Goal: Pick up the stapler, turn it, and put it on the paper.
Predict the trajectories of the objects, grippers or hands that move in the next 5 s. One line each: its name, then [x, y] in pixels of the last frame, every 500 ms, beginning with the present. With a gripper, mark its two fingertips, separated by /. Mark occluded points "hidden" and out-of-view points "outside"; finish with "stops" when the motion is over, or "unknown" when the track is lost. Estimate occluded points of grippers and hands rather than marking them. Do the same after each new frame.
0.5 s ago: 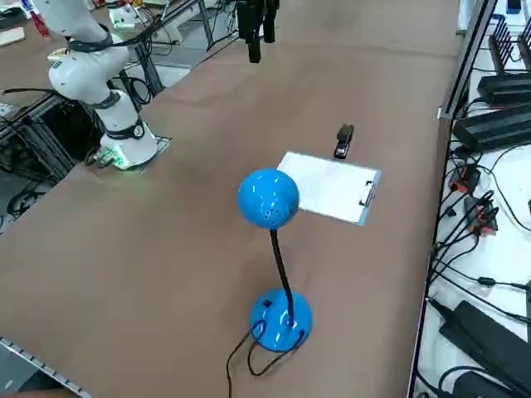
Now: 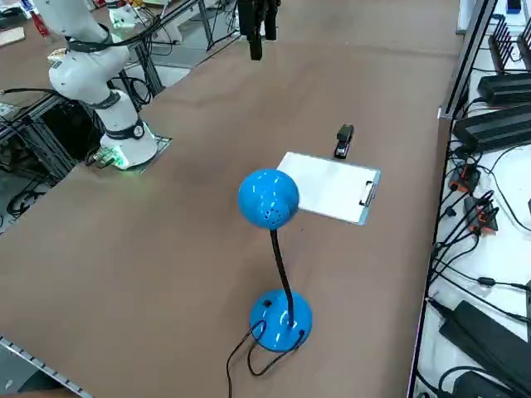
gripper: [256, 60]/[271, 40] [267, 68]/[288, 51] [299, 88]/[326, 75] [312, 106]/[342, 99] [316, 115]/[346, 113] [323, 125]/[352, 128] [331, 122]/[360, 125] [336, 123]/[364, 126] [336, 131]/[363, 133] [337, 133]/[361, 136] [342, 137]/[354, 138]

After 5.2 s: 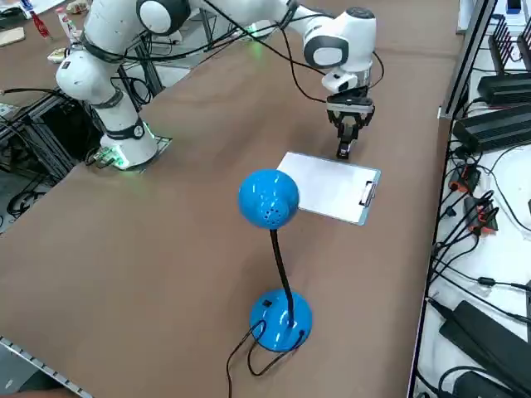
black stapler: [345, 141] [335, 140] [326, 138] [316, 137] [316, 157] [317, 168] [319, 171] stops
gripper: [343, 137]/[354, 138] [344, 123]/[357, 123] [332, 111]/[344, 109] [318, 134]/[326, 128] [319, 160]/[324, 151] [322, 170]/[325, 161] [322, 175]/[326, 165] [322, 175]/[325, 166] [320, 177]/[323, 167] [321, 175]/[327, 152] [313, 121]/[320, 98]

